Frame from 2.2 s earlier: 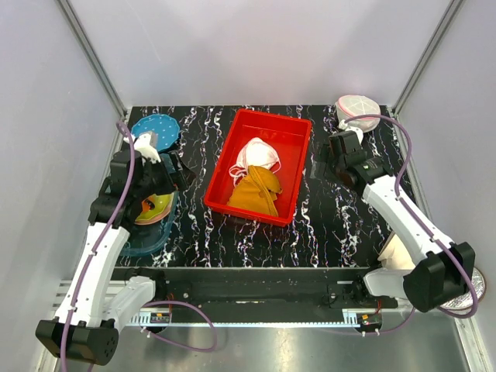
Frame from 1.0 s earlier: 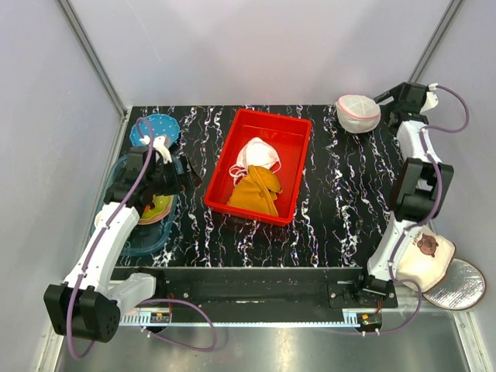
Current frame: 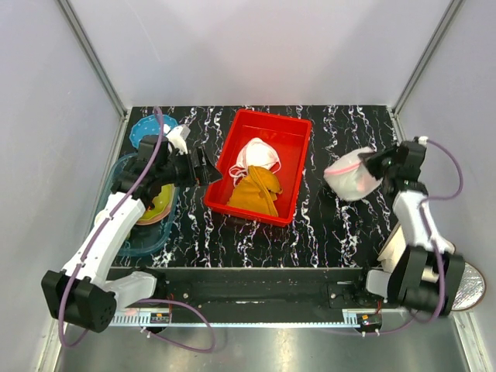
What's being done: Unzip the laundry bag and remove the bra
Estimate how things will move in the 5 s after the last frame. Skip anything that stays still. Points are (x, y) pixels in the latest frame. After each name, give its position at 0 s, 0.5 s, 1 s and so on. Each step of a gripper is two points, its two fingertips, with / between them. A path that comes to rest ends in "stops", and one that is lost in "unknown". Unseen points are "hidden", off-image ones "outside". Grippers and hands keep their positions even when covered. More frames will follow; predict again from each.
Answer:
white mesh laundry bag with pink zipper: (353, 175) (349, 210) (345, 209) (328, 195) (316, 178) (309, 186) (303, 190) (314, 201) (322, 209) (337, 202) (319, 194)
robot's left gripper: (200, 178)/(221, 175) (210, 179)/(231, 179) (249, 189)/(270, 194) (272, 187)/(291, 191) (268, 170)/(279, 168) (287, 174)/(287, 168) (280, 170)/(280, 170) (268, 165)/(268, 165) (264, 174)/(264, 174) (264, 179)/(270, 180) (262, 177)/(276, 184)
robot's right gripper: (361, 155)/(361, 155) (358, 175)/(374, 195) (352, 211)/(358, 218) (336, 188)/(336, 188) (323, 162)/(323, 162) (317, 169)/(317, 169) (318, 175)/(318, 175) (331, 183)/(351, 196) (333, 201)/(352, 217) (339, 208)/(339, 208) (316, 185)/(316, 185)

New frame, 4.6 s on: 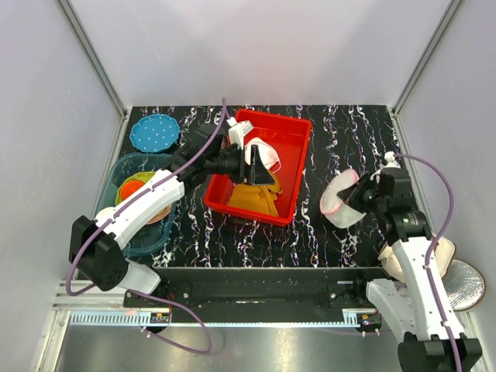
white mesh laundry bag with pink zipper: (343, 199) (309, 192) (296, 193) (296, 198) (287, 187) (266, 172) (264, 170) (264, 170) (255, 179) (252, 182) (273, 186)
robot's left gripper: (261, 180)/(274, 181) (260, 174)/(272, 183) (263, 180)/(270, 189) (275, 177)/(276, 183) (279, 173)/(279, 173) (257, 153)/(257, 153) (264, 156)/(264, 156) (258, 158)/(258, 158) (252, 167)/(252, 167) (249, 165)/(249, 165) (225, 168)/(243, 156)
robot's right gripper: (340, 194)/(340, 194) (311, 187)/(311, 187) (310, 194)/(310, 194) (310, 199)/(310, 199) (305, 188)/(314, 189) (307, 193)/(319, 204) (288, 183)/(293, 197) (285, 182)/(285, 182) (279, 172)/(284, 185) (271, 177)/(274, 184) (280, 170)/(280, 170)

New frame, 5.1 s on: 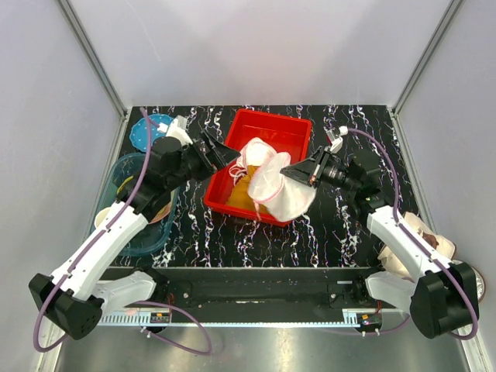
white mesh laundry bag with pink zipper: (281, 188) (268, 191) (289, 191) (285, 190) (285, 190) (276, 190) (256, 184) (241, 185) (228, 185) (224, 180) (224, 178)
robot's left gripper: (221, 166)/(239, 154) (238, 188)/(253, 178) (253, 188)/(262, 176) (254, 189)/(264, 177) (259, 190)/(264, 175) (262, 177)/(262, 174) (248, 163)/(248, 163) (242, 165)/(242, 165) (234, 165)/(234, 165) (229, 163)/(229, 163) (235, 157)/(235, 157)
robot's right gripper: (282, 171)/(282, 171) (283, 174)/(283, 174) (285, 171)/(285, 171) (286, 171)/(286, 171) (286, 171)/(286, 171) (286, 173)/(286, 173) (299, 165)/(308, 168) (254, 198)/(266, 196) (236, 201)/(247, 201) (226, 204)/(236, 204) (227, 211)/(236, 209)

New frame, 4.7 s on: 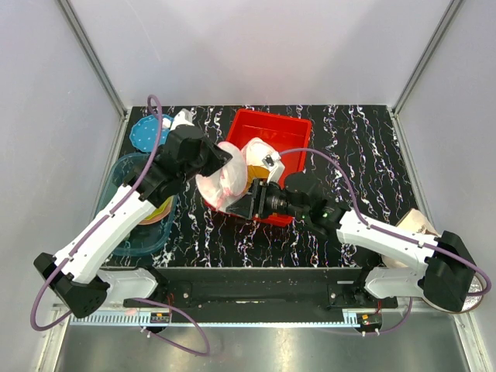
robot's right gripper: (227, 209)/(237, 208) (226, 206)/(235, 203) (224, 204)/(234, 200) (224, 203)/(233, 198) (219, 197)/(227, 191) (225, 206)/(233, 199) (221, 216)/(231, 209) (217, 204)/(228, 197) (220, 197)/(230, 191) (224, 191)/(231, 186) (229, 185)/(229, 185)

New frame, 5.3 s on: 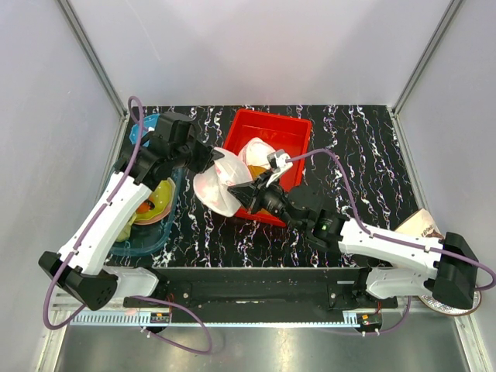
white mesh laundry bag with pink zipper: (222, 182) (224, 181) (249, 192) (289, 215) (317, 232) (318, 233) (318, 233) (317, 217) (318, 194) (329, 219) (329, 218)
robot's left gripper: (221, 155)/(221, 155) (215, 154)/(215, 154) (253, 150)/(253, 150) (320, 168)/(325, 166) (286, 172)/(306, 167) (293, 204)/(311, 197) (309, 216)/(321, 211) (319, 185)/(319, 185) (332, 168)/(334, 167) (309, 170)/(330, 164) (299, 220)/(321, 212)
robot's right gripper: (230, 187)/(230, 187) (249, 196)/(249, 196) (282, 196)/(282, 196) (313, 208)/(313, 208) (310, 220)/(310, 220) (308, 224)/(308, 224) (308, 227)/(308, 227) (317, 226)/(317, 226) (316, 227)/(316, 227) stops

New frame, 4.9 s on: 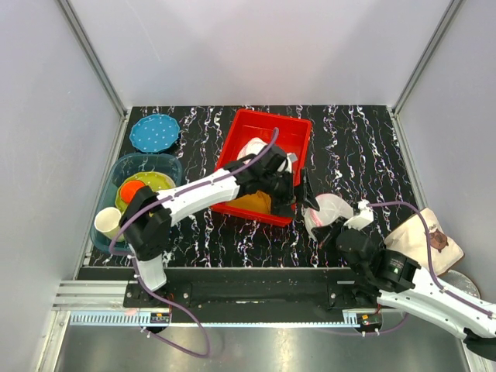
white mesh laundry bag with pink zipper: (329, 219) (331, 217) (327, 207) (335, 217) (332, 214) (325, 203) (321, 179) (321, 188) (318, 175) stops
robot's left gripper: (297, 217)/(318, 209) (320, 212)/(320, 212) (332, 184)/(332, 184) (300, 182)/(322, 180) (307, 216)/(328, 214) (326, 199)/(326, 199) (313, 170)/(313, 170) (314, 184)/(314, 184) (317, 172)/(317, 172) stops
robot's right gripper: (314, 229)/(314, 229) (316, 229)/(316, 229) (324, 232)/(324, 232) (323, 234)/(323, 234) (319, 233)/(319, 233) (319, 233)/(319, 233) (320, 240)/(321, 241) (329, 213)/(335, 215) (304, 207)/(320, 210) (304, 201)/(312, 202) (314, 198)/(314, 198)

